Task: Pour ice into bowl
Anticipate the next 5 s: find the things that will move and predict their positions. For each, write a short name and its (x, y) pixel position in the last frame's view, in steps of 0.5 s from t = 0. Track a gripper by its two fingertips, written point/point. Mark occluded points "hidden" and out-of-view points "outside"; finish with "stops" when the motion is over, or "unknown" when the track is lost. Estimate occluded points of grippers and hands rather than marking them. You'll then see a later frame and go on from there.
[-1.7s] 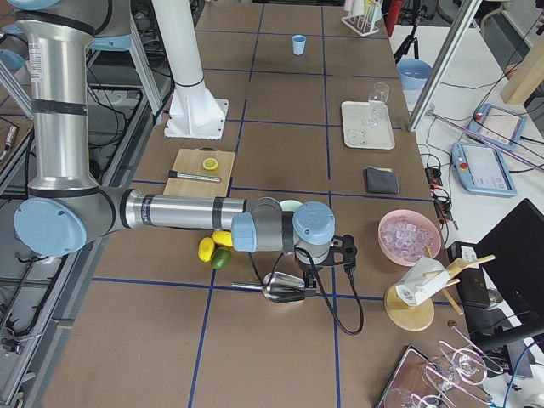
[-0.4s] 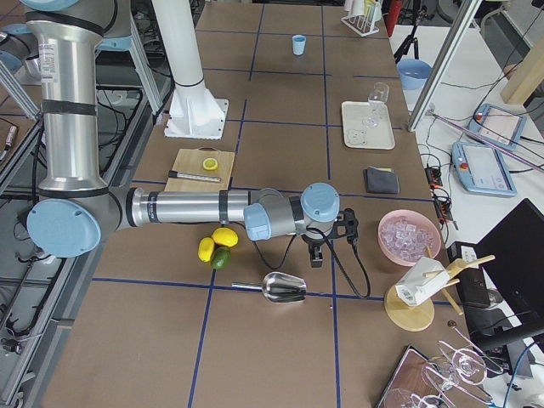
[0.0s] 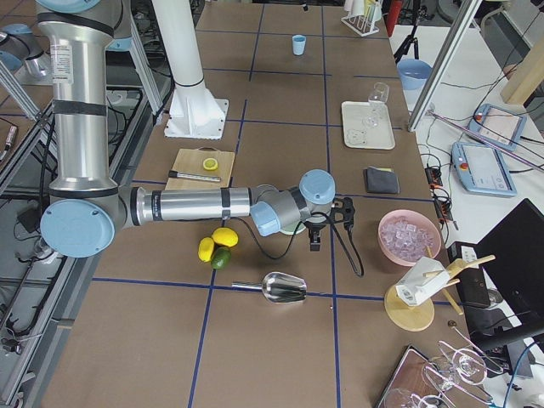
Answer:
pale green bowl: (291, 218) (291, 218) (291, 218) (291, 214) (291, 210) (297, 176) (304, 140) (309, 108) (301, 100) (295, 94) (294, 91)
robot's left gripper: (308, 5)/(305, 12) (303, 8)/(301, 16) (304, 7)/(302, 15) (304, 7)/(302, 15) (303, 7)/(301, 15) (297, 10)/(295, 18) (287, 28)/(287, 35) (287, 36)/(287, 44) (293, 39)/(294, 47) (298, 43)/(300, 52) (300, 45)/(301, 53)
robot's right gripper: (313, 218)/(314, 244) (302, 212)/(302, 235) (290, 219)/(290, 241) (288, 228)/(288, 240) (288, 225)/(288, 226) (295, 189)/(295, 190) (306, 147)/(306, 148) (302, 119)/(301, 120) (294, 109)/(293, 110) (290, 104)/(289, 104) (289, 101)/(289, 102)

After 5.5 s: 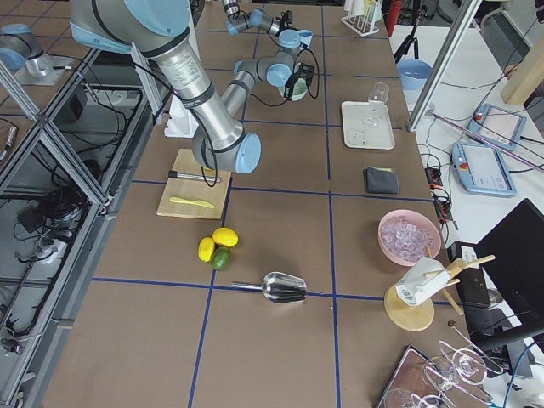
light blue cup: (304, 39) (307, 37) (309, 35) (310, 34) (306, 43) (303, 49) stops
robot's left gripper: (306, 41)/(306, 48) (311, 31)/(311, 39) (313, 30)/(312, 38) (315, 37)/(313, 47) (312, 45)/(310, 57) (307, 46)/(304, 59) (307, 49)/(304, 62) (307, 49)/(304, 60) (308, 49)/(305, 58) stops
robot's right gripper: (289, 99)/(289, 100) (289, 101)/(289, 101) (292, 95)/(291, 99) (297, 86)/(294, 100) (296, 100)/(293, 116) (297, 103)/(293, 119) stops

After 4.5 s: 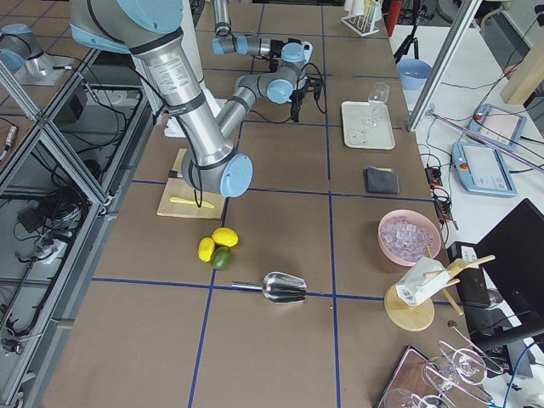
light blue cup: (303, 51) (303, 50) (303, 49) (299, 46) (295, 43) (292, 39) (292, 32) (292, 29) (293, 32) (294, 39) (294, 43)
robot's left gripper: (309, 49)/(306, 56) (309, 49)/(306, 56) (308, 48)/(306, 55) (307, 51)/(303, 61) (304, 47)/(299, 60) (299, 33)/(294, 45) (297, 27)/(292, 38) (295, 30)/(293, 37) (295, 33)/(294, 39) (296, 41)/(295, 48) (296, 44)/(295, 51)
robot's right gripper: (299, 105)/(296, 121) (299, 105)/(296, 121) (299, 105)/(296, 121) (299, 103)/(296, 120) (299, 103)/(296, 119) (298, 101)/(295, 117) (298, 100)/(295, 116) (296, 99)/(293, 116) (292, 95)/(289, 111) (292, 92)/(289, 107) (295, 89)/(292, 103)

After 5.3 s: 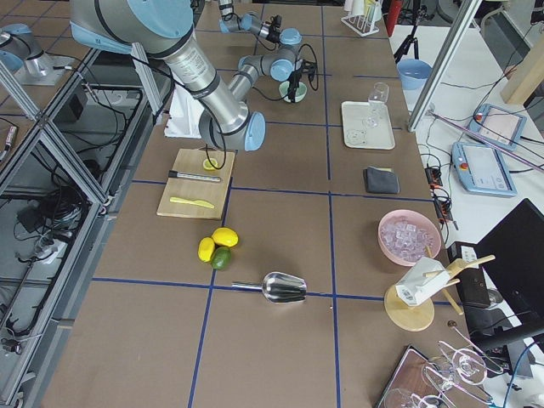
pale green bowl: (293, 91) (293, 91) (293, 90) (294, 85) (301, 101) (308, 120) (316, 140) (307, 177) (297, 216) (295, 224) (295, 224)
robot's left gripper: (296, 44)/(295, 51) (297, 41)/(296, 50) (303, 34)/(301, 45) (311, 24)/(309, 35) (322, 8)/(318, 21) (326, 4)/(320, 17) outside/(328, 7) outside outside outside outside/(327, 3)
robot's right gripper: (296, 88)/(293, 102) (294, 93)/(290, 105) (291, 98)/(289, 106) (291, 98)/(291, 98) (298, 88)/(298, 89) (308, 108)/(308, 109) (316, 152)/(316, 153) (307, 203)/(307, 204) (296, 232)/(296, 233) (298, 229)/(298, 246) (306, 245)/(312, 270)

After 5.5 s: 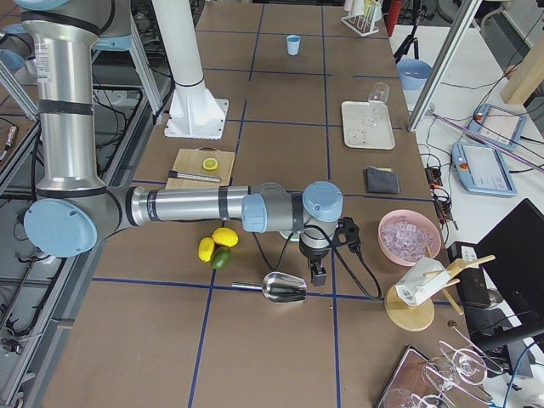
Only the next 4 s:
robot's right gripper: (307, 252)/(314, 280) (306, 250)/(312, 279) (306, 250)/(311, 280) (305, 251)/(311, 281) (304, 250)/(310, 280) (305, 251)/(310, 281) (309, 258)/(313, 288) (312, 261)/(314, 291) (313, 261)/(313, 292)

